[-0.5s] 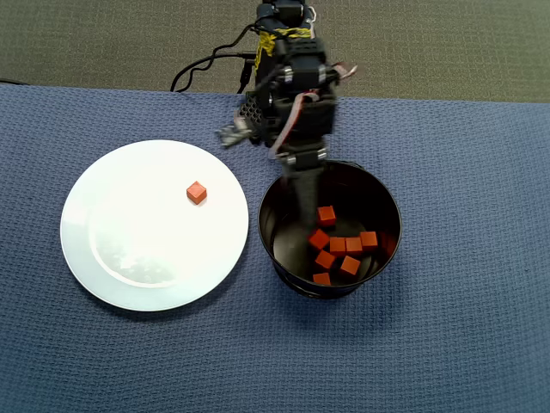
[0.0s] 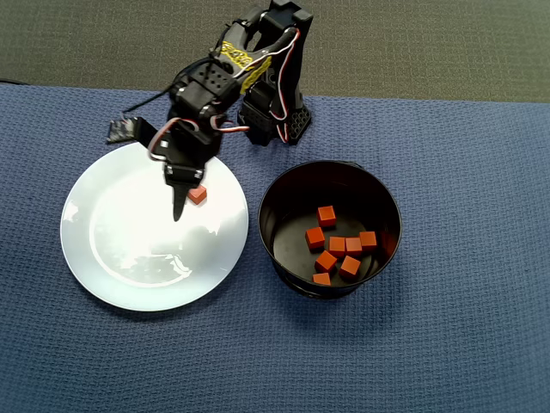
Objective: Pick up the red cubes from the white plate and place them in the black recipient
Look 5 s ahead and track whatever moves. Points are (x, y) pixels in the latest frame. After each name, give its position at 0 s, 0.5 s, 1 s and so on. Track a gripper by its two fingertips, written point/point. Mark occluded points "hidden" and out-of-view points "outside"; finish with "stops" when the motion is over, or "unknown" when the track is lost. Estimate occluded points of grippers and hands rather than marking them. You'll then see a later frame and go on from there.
red cube: (197, 193) (197, 193) (197, 193) (197, 194) (198, 194) (217, 197) (241, 201) (266, 204) (296, 219) (321, 233) (321, 233)
red cube: (315, 238) (315, 238) (315, 238) (315, 238) (315, 238) (315, 238) (315, 238) (315, 238) (314, 244) (314, 250) (314, 250)
gripper: (179, 194)/(178, 213) (185, 185)/(172, 207) (191, 182)/(168, 197) (207, 184)/(188, 202) (208, 185)/(197, 202) (203, 181)/(197, 191) (202, 175)/(201, 177) (236, 191)/(235, 193) (262, 193)/(263, 218) (249, 181)/(248, 190) (251, 183)/(251, 186)

